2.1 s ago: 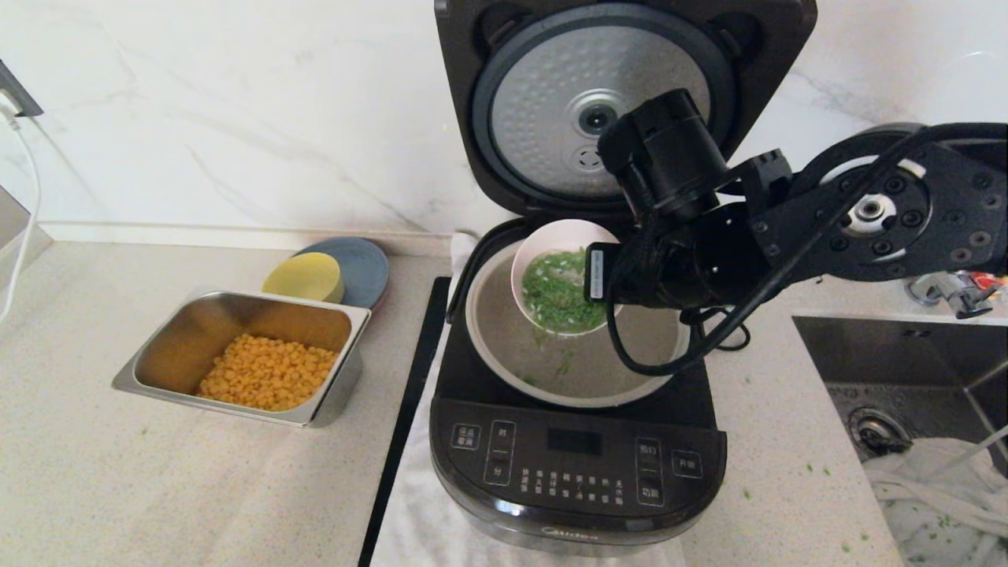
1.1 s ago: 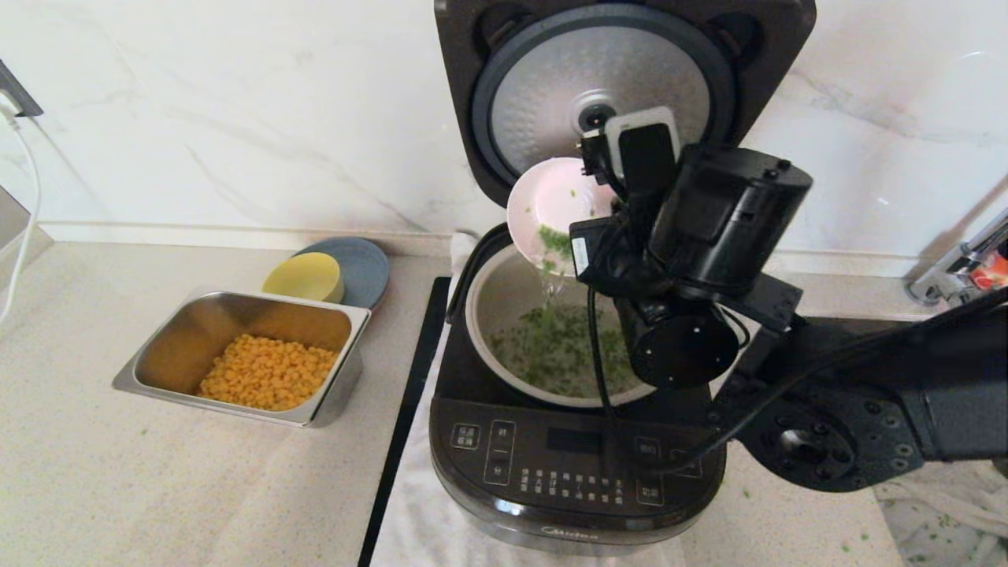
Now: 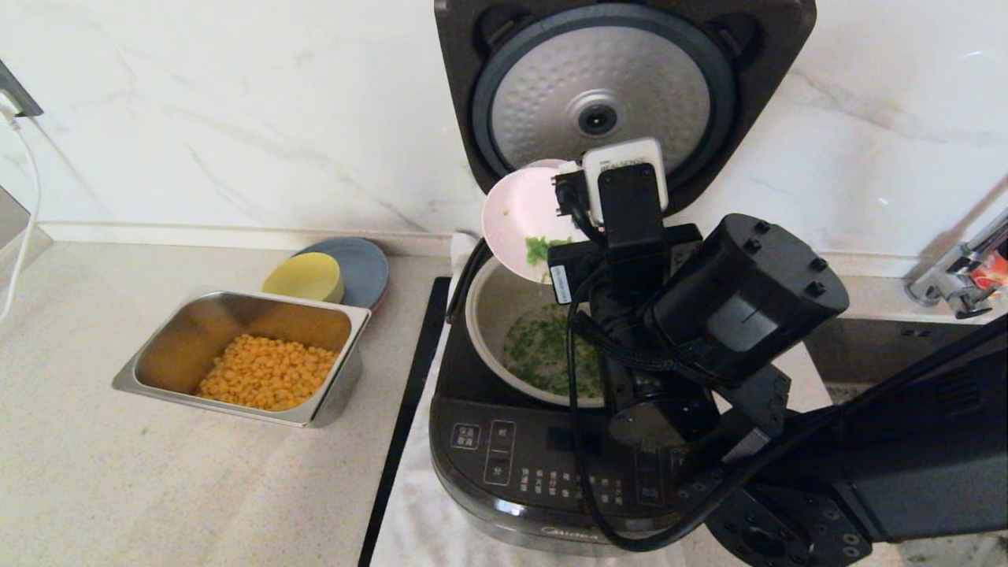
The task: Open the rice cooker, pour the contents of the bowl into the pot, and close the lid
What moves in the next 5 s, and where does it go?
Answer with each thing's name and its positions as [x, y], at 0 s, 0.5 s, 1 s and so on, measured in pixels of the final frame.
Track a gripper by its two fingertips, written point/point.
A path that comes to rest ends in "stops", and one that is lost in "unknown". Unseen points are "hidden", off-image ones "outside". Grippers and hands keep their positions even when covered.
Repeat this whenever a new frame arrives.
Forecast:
pink bowl: [539, 222] [546, 247] [589, 233] [672, 248] [811, 302] [899, 323] hidden hidden hidden hidden hidden
black robot gripper: [556, 250]/[569, 255] [564, 268]/[577, 273] [619, 244]/[630, 251] [706, 257]/[718, 266] [842, 321]/[854, 331] [932, 348]/[942, 358] outside outside outside outside outside

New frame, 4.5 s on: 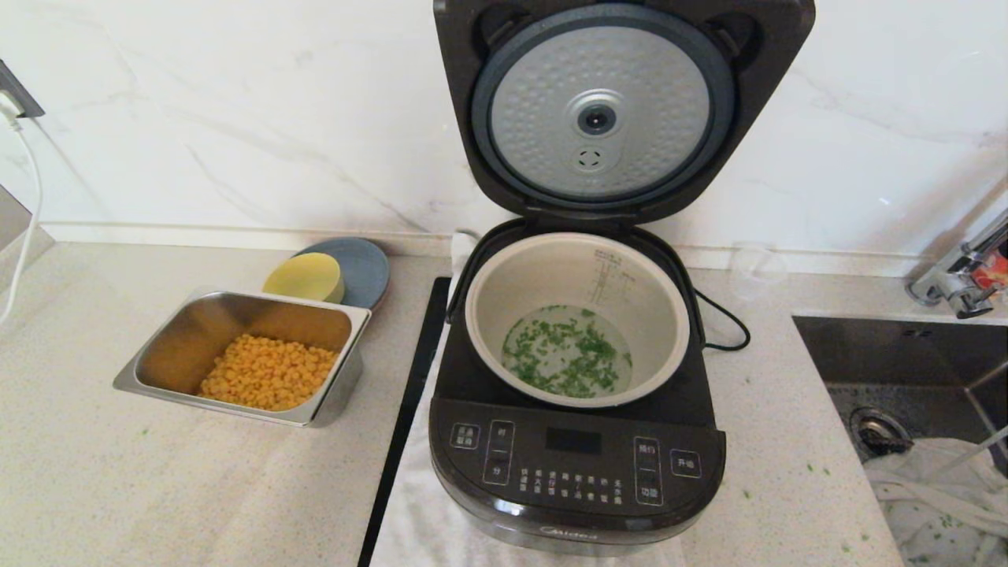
pink bowl: hidden hidden hidden hidden [1006, 383] [957, 361] [878, 317] [764, 308] [644, 311] [575, 306] [572, 296]
black robot gripper: outside outside outside outside outside [972, 386]/[981, 395] [907, 342]/[916, 353] [793, 325]/[804, 335] [676, 320]/[687, 330] [609, 313]/[620, 321] [599, 302]/[611, 309]

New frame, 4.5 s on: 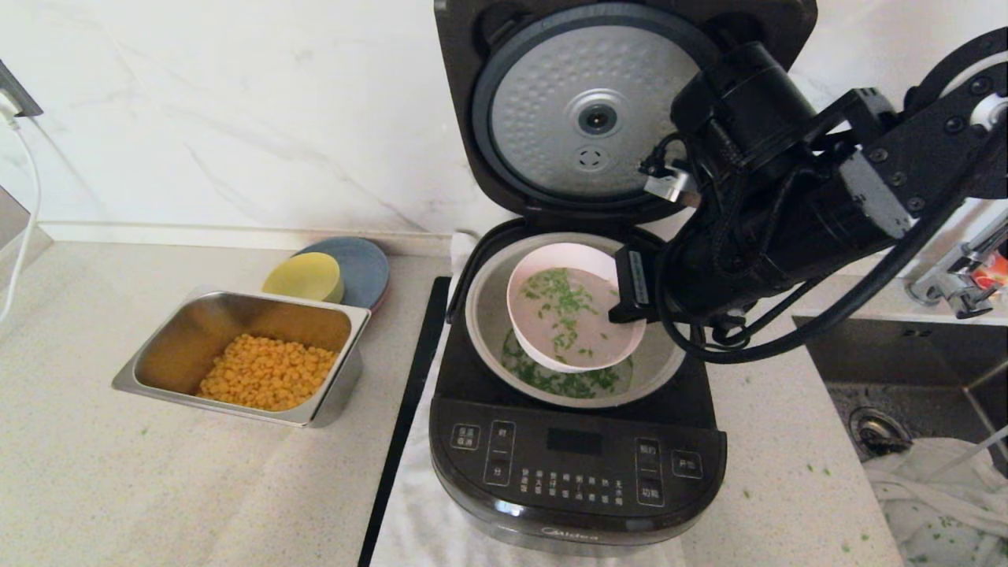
pink bowl: [575, 307] [573, 297] [570, 286] [569, 267] [571, 233] [570, 213] [564, 224] [558, 234] [585, 228] [684, 257] [838, 343]
black robot gripper: [610, 313]/[621, 321] [600, 303]/[612, 310] [591, 292]/[603, 299] [585, 278]/[597, 284] [585, 256]/[598, 262] [584, 244]/[597, 250] [580, 254]/[592, 259] [575, 263]/[588, 268] [613, 251]/[627, 258] [720, 271]/[734, 279] [866, 346]/[879, 358]

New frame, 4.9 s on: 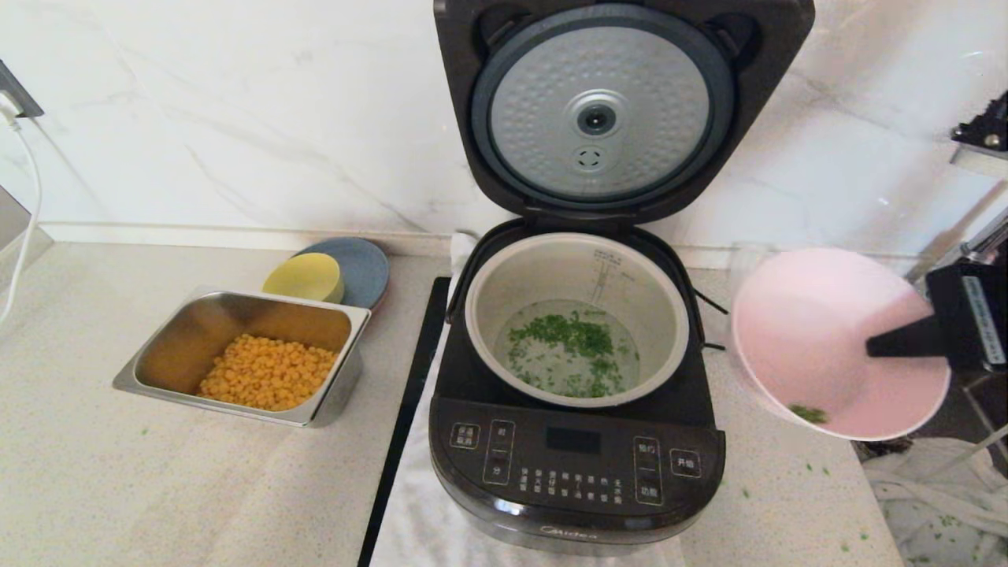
pink bowl: [838, 343] hidden hidden hidden hidden hidden hidden hidden hidden hidden [946, 367]
black robot gripper: [866, 346]/[879, 358] outside outside outside outside outside outside outside outside outside [971, 398]/[981, 409]

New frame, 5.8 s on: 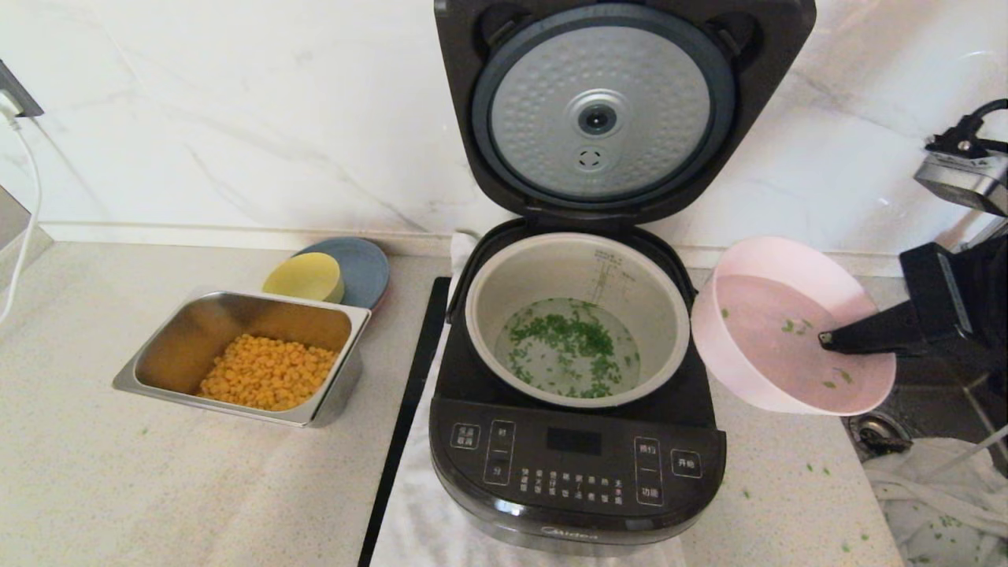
pink bowl: [794, 326] [662, 297] [576, 283] [563, 264] [576, 255] [561, 267] [559, 250] [556, 225] [551, 224] [555, 234] [588, 230]
black robot gripper: [819, 339]/[832, 351] [691, 309]/[704, 320] [614, 285]/[625, 293] [589, 264]/[602, 272] [591, 259]/[604, 267] [571, 279]/[583, 285] [572, 272]/[584, 278] [575, 257]/[589, 263] [571, 261]/[586, 266] [575, 268]/[589, 273] [612, 258]/[626, 264]

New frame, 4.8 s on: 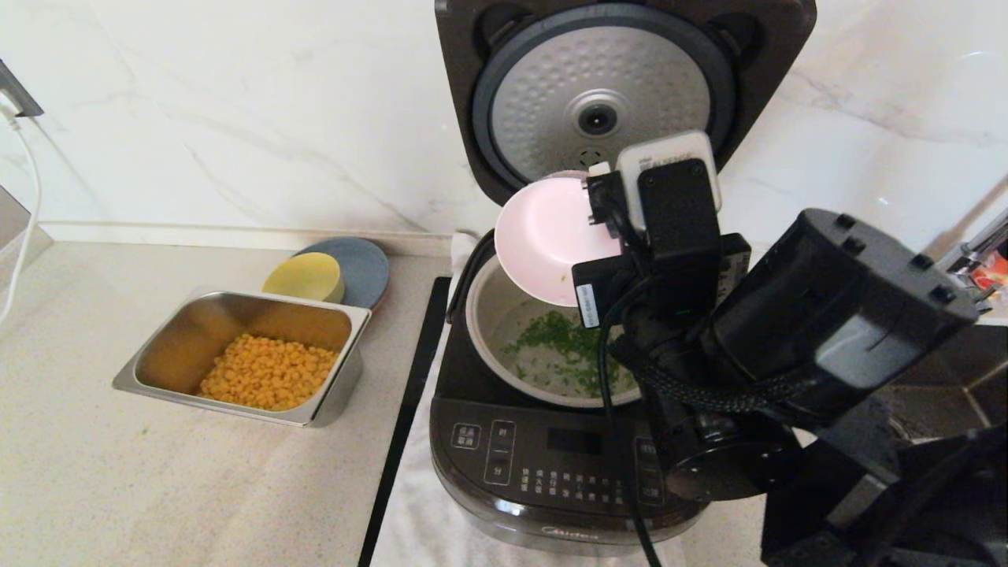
pink bowl: [564, 239] [623, 216] [792, 273] [929, 351] [949, 395] [881, 442] [814, 488] [806, 484] stops
black robot gripper: [583, 269]/[597, 274] [657, 241]/[671, 249] [824, 280]/[838, 292] [962, 364]/[974, 376] [981, 422]/[992, 434] [910, 466]/[920, 478] [838, 510]/[847, 521] [829, 506]/[838, 516] [817, 498]/[837, 515] [822, 465]/[865, 504] [860, 413]/[898, 458]

